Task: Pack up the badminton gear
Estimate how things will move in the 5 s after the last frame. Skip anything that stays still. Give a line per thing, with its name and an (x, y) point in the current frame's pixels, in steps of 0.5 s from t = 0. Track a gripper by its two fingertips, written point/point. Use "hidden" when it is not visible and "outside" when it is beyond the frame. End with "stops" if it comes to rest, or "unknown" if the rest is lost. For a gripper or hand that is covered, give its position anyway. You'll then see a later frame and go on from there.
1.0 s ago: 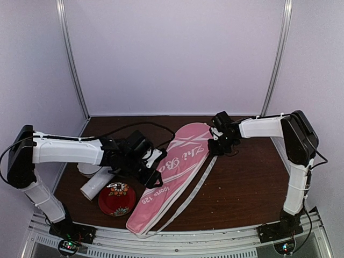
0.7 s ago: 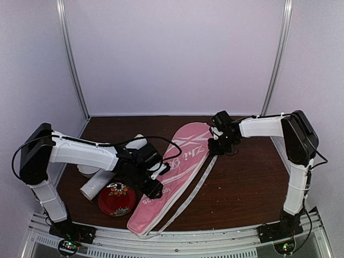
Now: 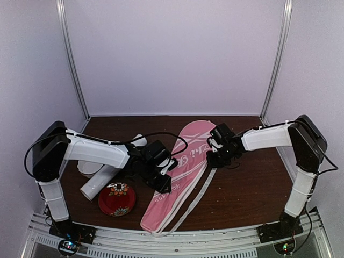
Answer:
pink racket bag: (183, 171) (189, 162) (189, 160) (189, 160) (191, 160) (193, 157) stops
robot's left gripper: (165, 189)/(170, 191) (175, 180)/(180, 182) (164, 176)/(170, 187) (165, 201)/(166, 215) (170, 207)/(170, 217) (178, 203)/(178, 213) (178, 198)/(180, 207) (173, 195)/(175, 208) (179, 197)/(180, 208) (180, 196)/(182, 207) (176, 198)/(177, 212)
robot's right gripper: (208, 166)/(208, 166) (207, 158)/(208, 158) (210, 157)/(210, 157) (210, 157)/(210, 157) (209, 161)/(210, 161) (204, 169)/(204, 169) (200, 179)/(200, 179) (202, 183)/(202, 183) (200, 187)/(201, 187) (199, 198)/(199, 198) (199, 198)/(200, 198)

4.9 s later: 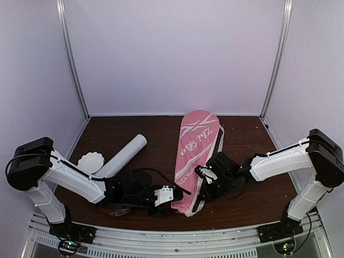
pink racket bag: (195, 155) (196, 155) (197, 155) (198, 155) (198, 155) (196, 155) (195, 156) (195, 156) (194, 158) (187, 165) (185, 167)
robot's left gripper: (176, 197)/(177, 211) (180, 198)/(181, 211) (181, 196)/(184, 208) (182, 195)/(186, 206) (183, 195)/(186, 206) (176, 193)/(181, 207) (173, 187)/(179, 205) (187, 153)/(198, 165) (184, 164)/(193, 171) (170, 175)/(181, 182) (163, 150)/(181, 160)
robot's right gripper: (199, 198)/(200, 198) (200, 198)/(200, 198) (196, 208)/(197, 208) (194, 215)/(194, 215) (190, 218)/(190, 218) (186, 217)/(190, 215) (192, 205)/(199, 202) (207, 164)/(214, 165) (206, 164)/(213, 164) (204, 169)/(212, 169) (210, 140)/(223, 140)

